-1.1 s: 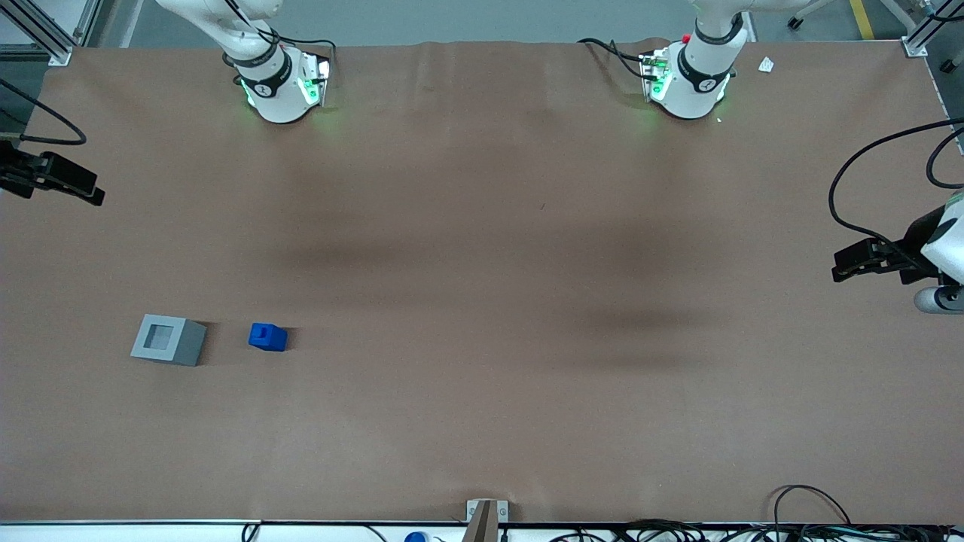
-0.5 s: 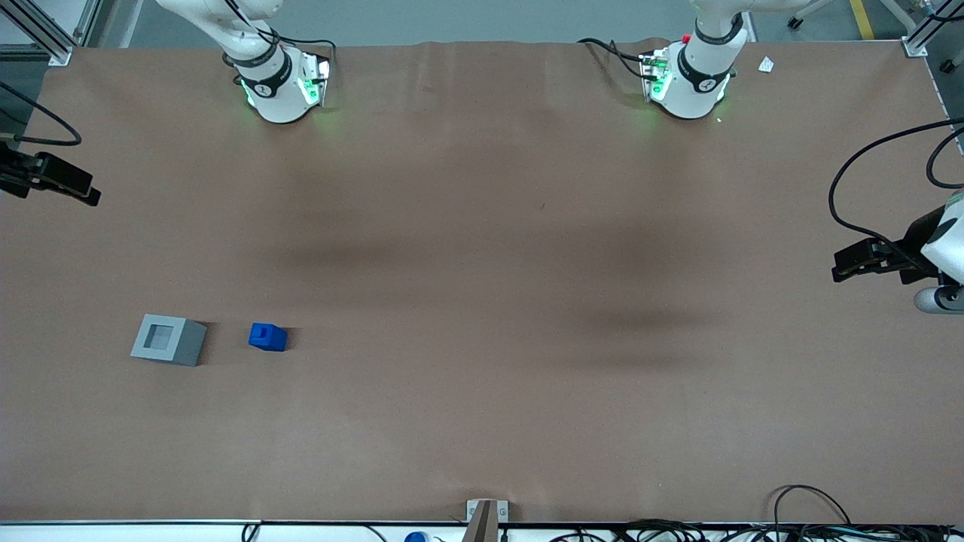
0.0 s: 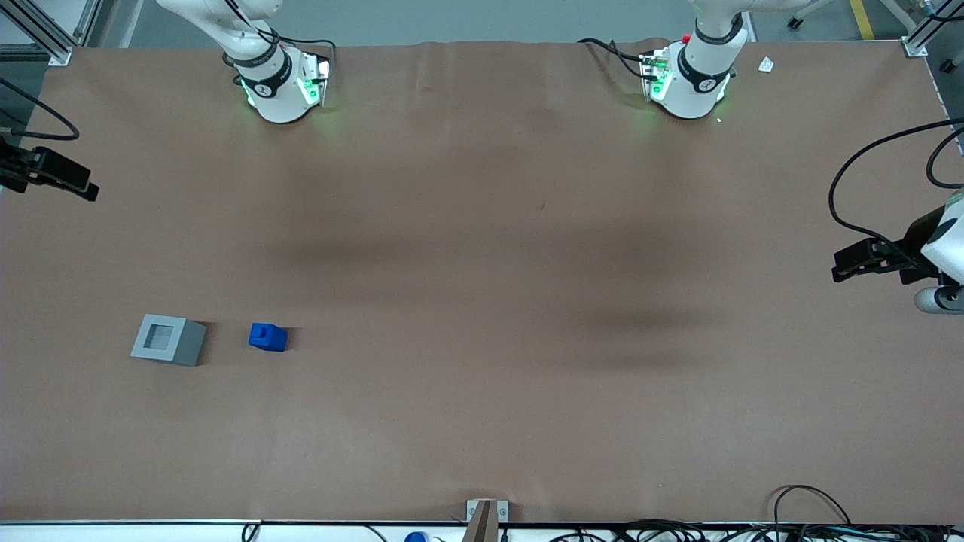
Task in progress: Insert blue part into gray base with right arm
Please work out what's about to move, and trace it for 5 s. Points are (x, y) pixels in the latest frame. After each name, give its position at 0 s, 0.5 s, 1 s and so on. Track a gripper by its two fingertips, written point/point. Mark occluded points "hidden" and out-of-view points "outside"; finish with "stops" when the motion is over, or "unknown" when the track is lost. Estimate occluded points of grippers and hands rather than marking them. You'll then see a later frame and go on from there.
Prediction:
blue part: (268, 337) (268, 337) (268, 337) (268, 338) (268, 339) (268, 340) (247, 340) (222, 340) (188, 335) (158, 325) (152, 325)
gripper: (31, 188)/(94, 195) (53, 233)/(108, 240) (159, 307)/(205, 309) (222, 337)/(263, 336) (234, 331)/(273, 331) (241, 330)/(276, 330) (253, 329)/(281, 329) (249, 331)/(270, 331) (168, 323)/(191, 324) (142, 317)/(163, 316) (136, 316)/(157, 315)

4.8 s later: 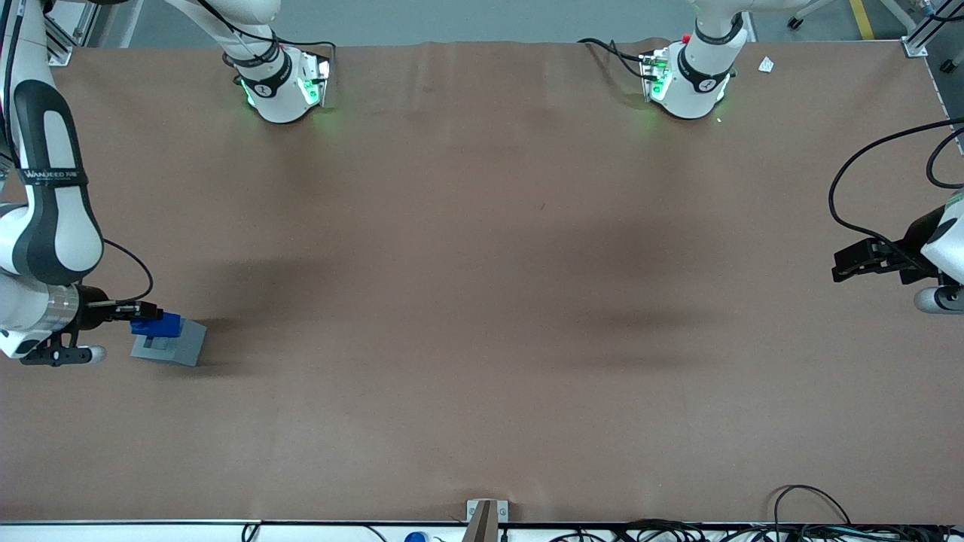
blue part: (155, 324) (147, 327) (146, 334) (146, 339) stops
gripper: (140, 316)/(161, 315) (132, 319)/(153, 318) (132, 327)/(152, 328) (132, 329)/(151, 331) (134, 335)/(154, 337) (135, 336)/(155, 339) (134, 335)/(155, 337) (138, 335)/(170, 340) (131, 337)/(168, 343) (97, 335)/(138, 341) (41, 275)/(93, 280)

